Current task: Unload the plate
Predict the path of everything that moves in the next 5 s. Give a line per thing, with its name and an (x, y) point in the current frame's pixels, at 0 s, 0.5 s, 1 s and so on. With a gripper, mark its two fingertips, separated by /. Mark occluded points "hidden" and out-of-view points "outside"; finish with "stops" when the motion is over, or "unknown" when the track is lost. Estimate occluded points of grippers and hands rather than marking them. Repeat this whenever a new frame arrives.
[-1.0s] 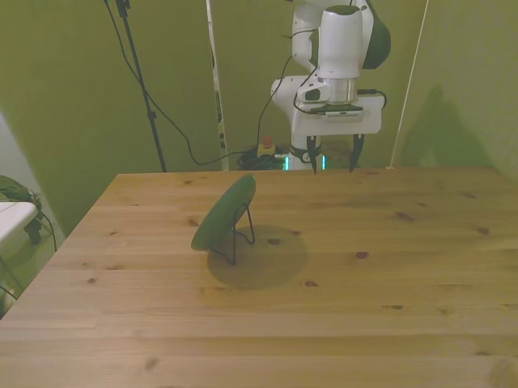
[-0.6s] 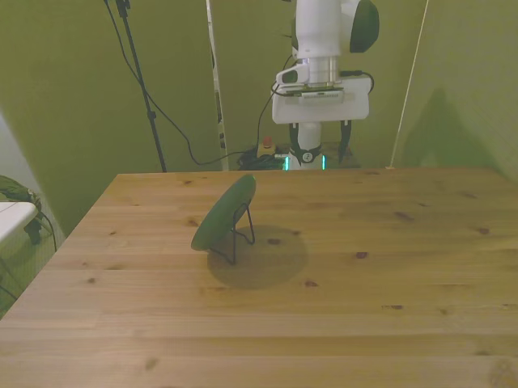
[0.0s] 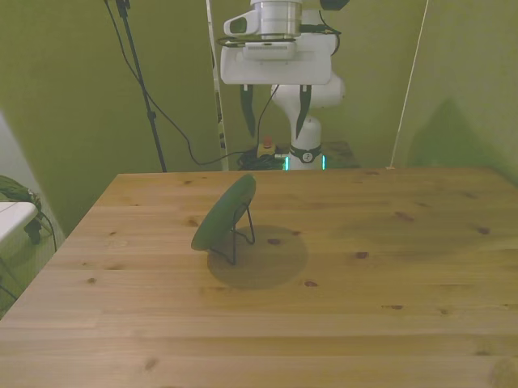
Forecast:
green plate: (224, 213) (224, 213) (224, 213) (224, 213) (224, 213) (224, 213) (224, 213) (224, 213) (224, 213) (223, 214) (223, 202)
gripper: (257, 134)/(297, 135) (229, 146)/(268, 152) (222, 144)/(260, 148) (213, 159)/(251, 160) (220, 168)/(258, 163) (225, 182)/(263, 176) (226, 187)/(264, 180) (229, 188)/(261, 182) (239, 188)/(257, 184) (250, 187)/(251, 187) (253, 178)/(253, 178)

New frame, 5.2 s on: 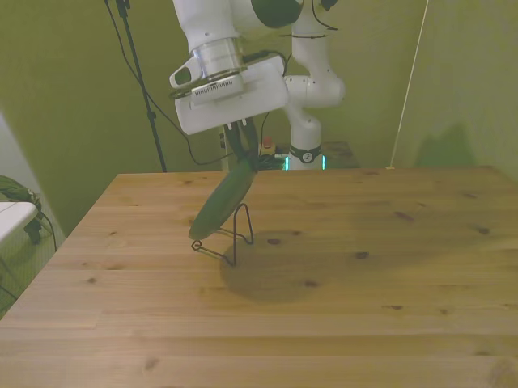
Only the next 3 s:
green plate: (223, 197) (237, 152) (289, 141) (347, 209) (343, 242) (337, 247) (334, 248)
gripper: (252, 166)/(252, 166) (252, 113)/(252, 113) (325, 101)/(325, 101) (393, 188)/(393, 188) (389, 238)/(389, 238) (382, 246)/(382, 246) (381, 241)/(381, 241)

